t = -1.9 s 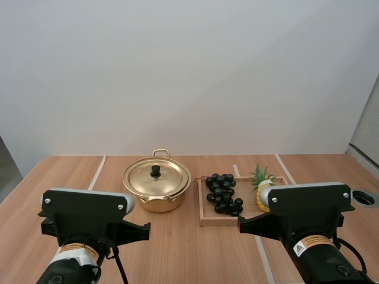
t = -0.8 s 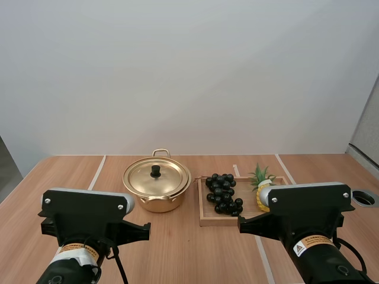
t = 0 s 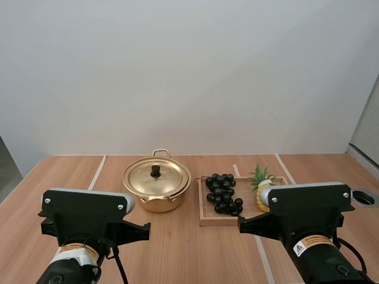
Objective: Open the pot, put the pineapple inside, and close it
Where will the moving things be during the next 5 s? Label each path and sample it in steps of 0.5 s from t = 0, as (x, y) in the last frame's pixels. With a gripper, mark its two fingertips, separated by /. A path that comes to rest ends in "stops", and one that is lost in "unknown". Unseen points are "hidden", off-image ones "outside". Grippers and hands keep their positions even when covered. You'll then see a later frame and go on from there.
robot's left gripper: (112, 202)/(112, 202) (112, 202)/(112, 202) (112, 202)/(112, 202) (112, 202)/(112, 202) (112, 202)/(112, 202) (112, 202)/(112, 202) (112, 202)/(112, 202) (95, 202)/(129, 202) (86, 153)/(129, 158) (37, 61)/(101, 68) (95, 81)/(131, 91)
robot's right gripper: (273, 197)/(273, 197) (273, 197)/(273, 197) (273, 197)/(273, 197) (273, 197)/(273, 197) (273, 197)/(273, 197) (272, 197)/(272, 197) (273, 194)/(273, 194) (272, 205)/(273, 205) (272, 200)/(311, 197) (298, 116)/(352, 114) (307, 126)/(363, 122)

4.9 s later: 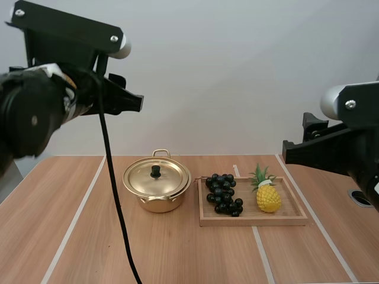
gold pot lid with black knob: (155, 177) (155, 177) (155, 177) (155, 177) (155, 177) (155, 177) (155, 177) (155, 177) (155, 177) (155, 172) (155, 152)
robot's left gripper: (81, 76)/(119, 85) (128, 122)/(156, 132) (133, 137)/(160, 150) (144, 136)/(167, 150) (144, 162)/(163, 176) (144, 149)/(161, 165) (149, 153)/(167, 166) (151, 166)/(168, 178) (150, 163)/(167, 176) (153, 166)/(165, 175) (157, 153)/(163, 158)
robot's right gripper: (307, 118)/(364, 114) (307, 148)/(361, 141) (297, 153)/(349, 146) (293, 163)/(344, 155) (292, 167)/(342, 159) stops

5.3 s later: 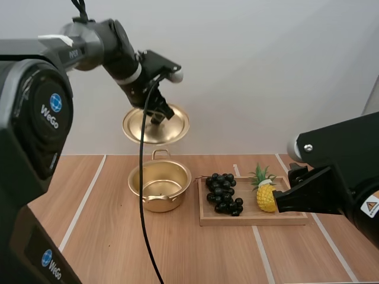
gold pot lid with black knob: (156, 124) (138, 1) hidden hidden hidden hidden hidden hidden hidden hidden hidden
robot's left gripper: (156, 117)/(163, 122) outside outside outside outside outside outside outside outside outside outside
robot's right gripper: (294, 169)/(344, 157) (294, 161)/(345, 148) (294, 130)/(348, 119) (277, 173)/(312, 159) (273, 153)/(307, 149) (275, 157)/(307, 154) (276, 171)/(308, 169) (281, 175)/(312, 168) (257, 176)/(287, 174) (254, 189)/(282, 187) (253, 194)/(280, 193)

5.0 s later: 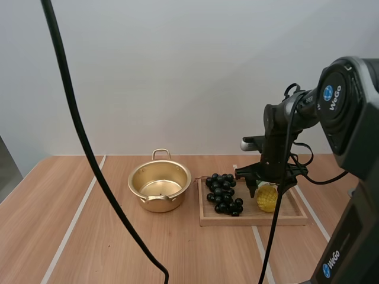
yellow toy pineapple: (266, 192) (266, 193) (276, 183) (289, 107) hidden hidden (179, 1) (147, 54) (162, 91) (269, 59) (306, 41)
robot's right gripper: (253, 194)/(280, 193) (253, 200)/(280, 198) (268, 203)/(292, 200) (274, 133)/(300, 130) outside outside outside (133, 76)/(155, 65) (137, 114)/(156, 103) (213, 80)/(236, 75) (309, 25)/(345, 27)

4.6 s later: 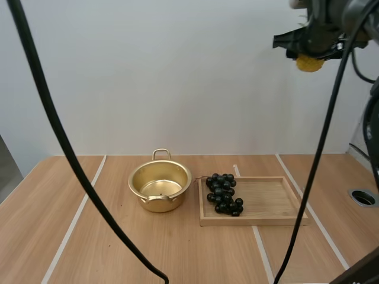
yellow toy pineapple: (309, 48) (305, 39) (249, 62) (162, 120) (156, 150) (162, 163) (164, 172) (166, 180) (165, 184) stops
robot's right gripper: (260, 64)/(287, 63) (305, 30)/(341, 31) (233, 43)/(264, 38) (147, 143)/(167, 128) (149, 160)/(166, 146) (160, 176)/(176, 160) (159, 184)/(174, 167) (163, 196)/(177, 179) (162, 197)/(176, 180) (160, 190)/(175, 171) (162, 155)/(179, 135)

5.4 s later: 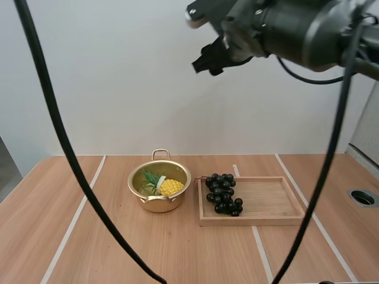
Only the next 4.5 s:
gold pot lid with black knob: hidden hidden hidden (145, 47) (152, 103) (155, 145) (157, 162) (160, 171) (159, 174) (159, 175)
robot's left gripper: outside outside outside (138, 16)/(150, 23) (152, 87)/(161, 91) (156, 137)/(163, 140) (160, 154)/(167, 157) (161, 162)/(168, 165) (159, 163)/(166, 167) (159, 168)/(165, 172)
robot's right gripper: (210, 63)/(240, 47) outside outside outside outside outside outside stops

